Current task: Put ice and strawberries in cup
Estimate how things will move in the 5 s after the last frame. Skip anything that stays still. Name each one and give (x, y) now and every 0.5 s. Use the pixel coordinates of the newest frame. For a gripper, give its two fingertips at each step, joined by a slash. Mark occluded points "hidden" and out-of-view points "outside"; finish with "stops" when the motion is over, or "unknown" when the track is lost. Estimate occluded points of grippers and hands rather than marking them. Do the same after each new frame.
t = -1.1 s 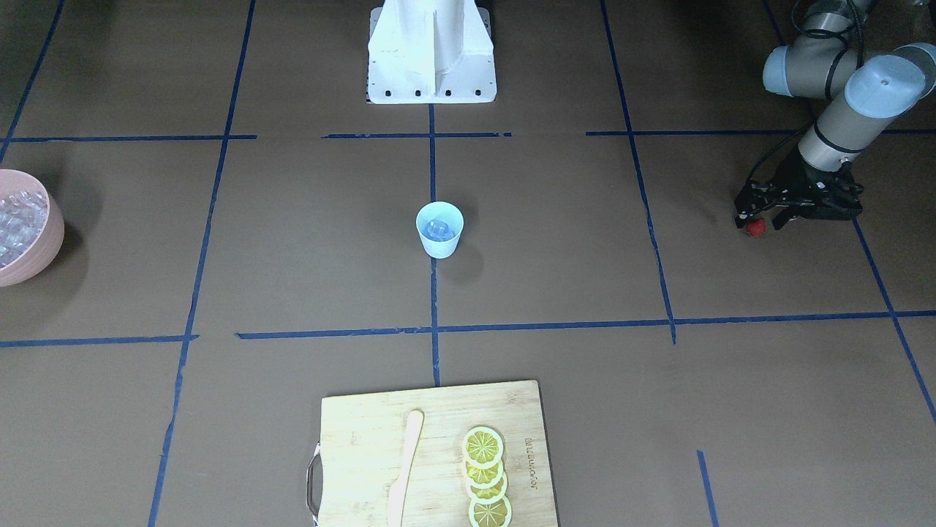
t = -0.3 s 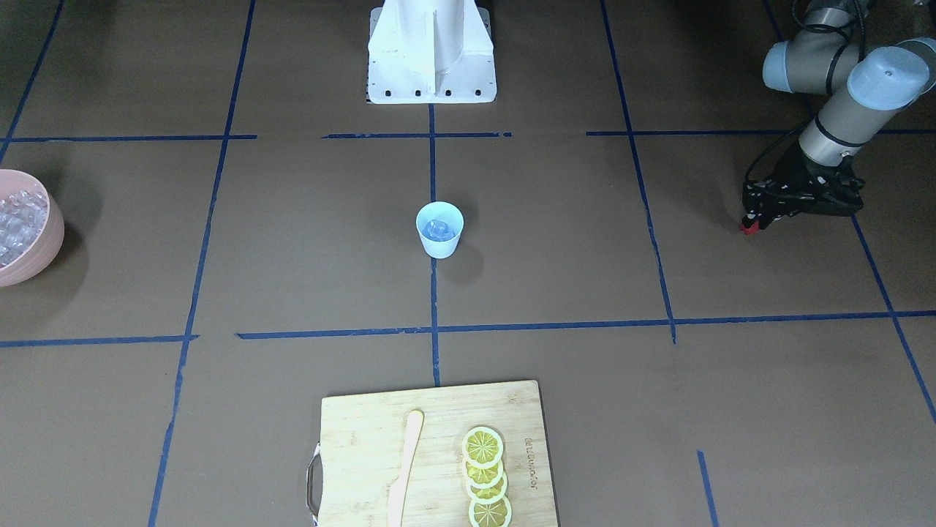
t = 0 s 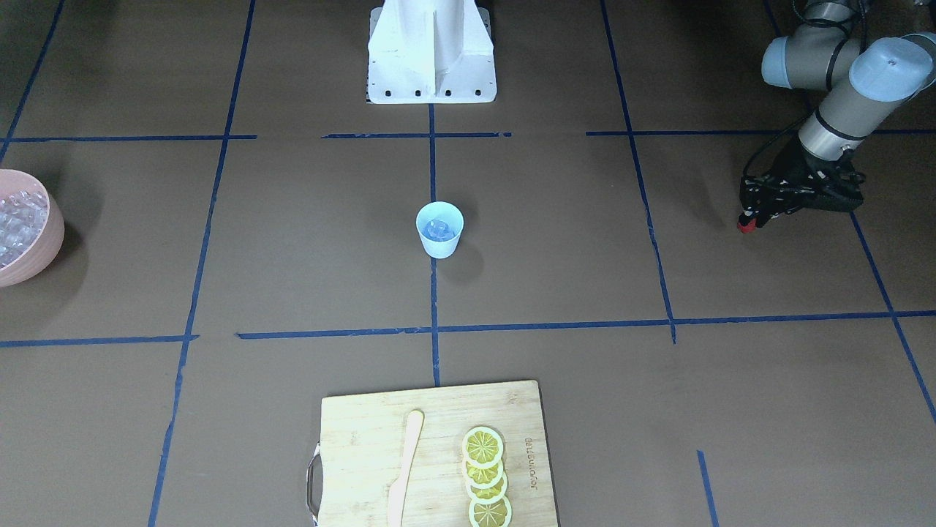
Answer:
red strawberry: (747, 225) (736, 206) (687, 197) (629, 192) (547, 195) (495, 202) (472, 215) (450, 228) (436, 236) stops
robot's left gripper: (757, 226)/(744, 225) (747, 209)/(734, 208) (717, 197)/(703, 196) (640, 188)/(625, 187) (552, 184)/(537, 184) (485, 201)/(469, 202) (450, 204)/(435, 205) (458, 203)/(422, 207) (474, 197)/(416, 204) (562, 202)/(503, 200) (738, 215)/(674, 204)

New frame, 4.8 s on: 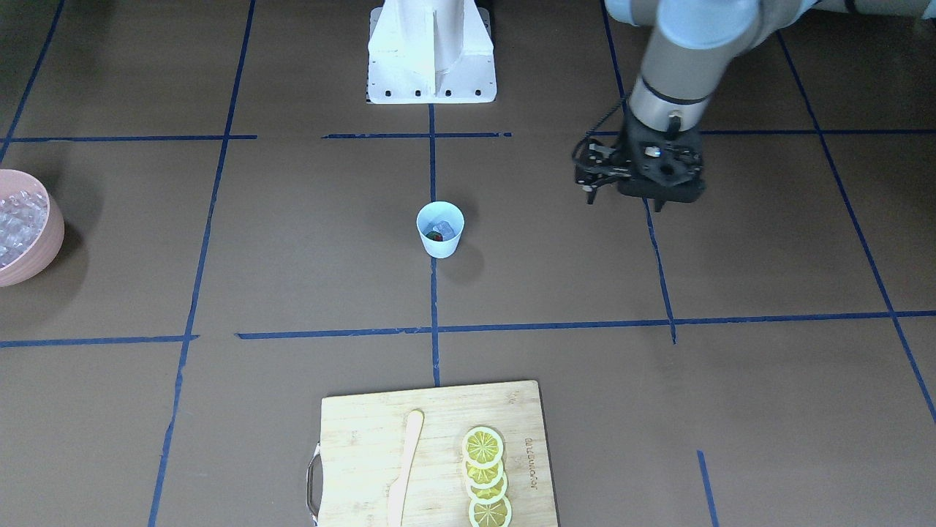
robot's left gripper: (657, 210)/(596, 203) (847, 211)/(782, 197) outside outside outside outside stops

